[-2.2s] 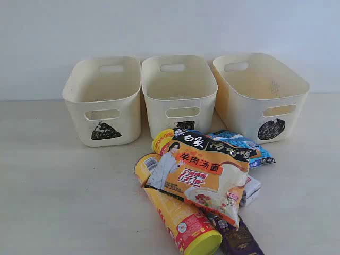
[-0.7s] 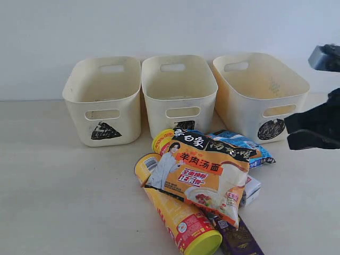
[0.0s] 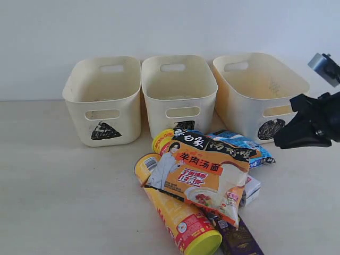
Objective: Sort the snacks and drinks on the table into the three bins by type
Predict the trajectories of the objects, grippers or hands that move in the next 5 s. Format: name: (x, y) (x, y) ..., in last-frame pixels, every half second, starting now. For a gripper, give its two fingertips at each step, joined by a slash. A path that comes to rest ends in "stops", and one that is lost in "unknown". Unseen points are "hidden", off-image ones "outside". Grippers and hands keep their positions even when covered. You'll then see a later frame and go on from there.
orange noodle packet: (200, 175) (200, 175) (193, 178) (187, 178) (188, 166) (215, 109) (241, 52) (262, 43) (260, 71) (255, 83) (255, 86)
blue noodle packet: (232, 149) (232, 149) (228, 149) (225, 147) (223, 146) stops
yellow chips can: (177, 206) (177, 206) (174, 207) (168, 209) (161, 211) (155, 213) (150, 215) (129, 222) (122, 224) (135, 219) (153, 213)
pink chips can: (192, 173) (192, 173) (190, 174) (188, 175) (186, 176) (182, 177) (178, 179) (174, 181) (175, 180) (179, 178) (182, 177)
robot's right gripper: (272, 142)/(275, 144) (240, 149)/(265, 161) (210, 169)/(237, 178) (201, 161)/(224, 172) (208, 163)/(208, 163) (203, 116)/(203, 116) (233, 33)/(233, 33) (269, 6)/(269, 6) (267, 49)/(267, 49) (236, 59)/(238, 60) (236, 45)/(254, 47)

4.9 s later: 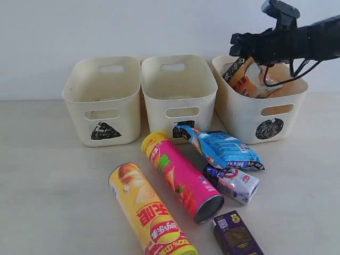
orange noodle packet: (254, 85) (258, 91) stops
blue noodle packet: (223, 149) (223, 149) (223, 149) (223, 149) (223, 149) (223, 149) (223, 149) (223, 149) (227, 141) (231, 132) (241, 104)
yellow chips can: (151, 214) (158, 211) (151, 214) (134, 220) (131, 221) (134, 220) (138, 219) (141, 218) (144, 217) stops
robot's right gripper: (231, 51)/(248, 56) (262, 28)/(284, 22) (289, 63)/(289, 63) (265, 100)/(265, 100) (201, 136)/(226, 114) (208, 147)/(232, 125) (203, 163)/(225, 138) (201, 164)/(222, 139) (210, 152)/(215, 147) (216, 139)/(221, 134) (229, 105)/(235, 99)

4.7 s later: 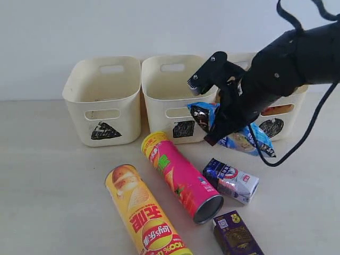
blue noodle packet: (232, 129) (247, 87) (254, 57) (257, 38) (249, 56) (242, 72) (237, 78) stops
robot's right gripper: (221, 127)/(226, 122) (233, 84)/(240, 78) (251, 22)/(260, 19) (248, 20)/(256, 20) (244, 46)/(250, 48) (235, 58)/(263, 62) (259, 48)/(284, 44) (330, 60)/(330, 60) outside outside outside

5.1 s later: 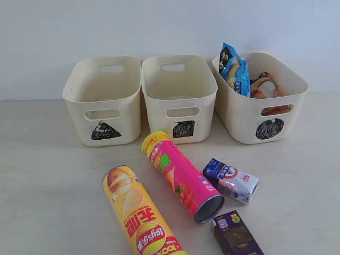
robot's left gripper: outside outside outside outside outside outside outside outside outside (28, 130)/(30, 131) (88, 168)/(110, 179)

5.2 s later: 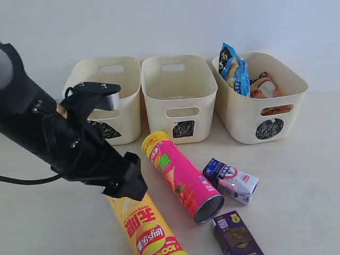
yellow chips can: (143, 217) (143, 217) (144, 216) (133, 214) (121, 210) (106, 183) (88, 80) (89, 48) (94, 72) (110, 103) (113, 105)
robot's left gripper: (100, 177)/(140, 194) (110, 197)/(155, 203) (113, 214)/(159, 217) (114, 221)/(160, 224) (113, 228)/(145, 233) (102, 201)/(136, 208) (80, 67)/(113, 66) (81, 54)/(107, 52) (85, 71)/(110, 69) (78, 69)/(110, 69) (76, 59)/(79, 59)

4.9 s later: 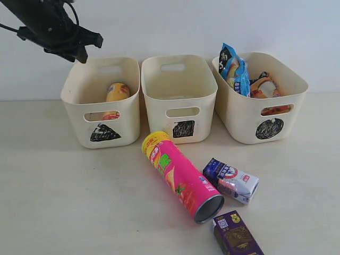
yellow chips can: (114, 105) (108, 105) (102, 105) stops
pink chips can: (183, 177) (183, 177) (183, 177) (183, 177) (183, 177) (183, 177) (178, 178) (154, 173) (125, 128) (97, 82) (71, 38)
robot's left gripper: (77, 58)/(86, 60) (81, 75)/(83, 76) (110, 110)/(112, 110) (144, 122)/(146, 123) (169, 153)/(217, 154) (151, 145)/(200, 142) (148, 164)/(194, 164) (144, 175)/(173, 179) (137, 172)/(165, 185) (112, 86)/(143, 99) (69, 20)/(102, 24)

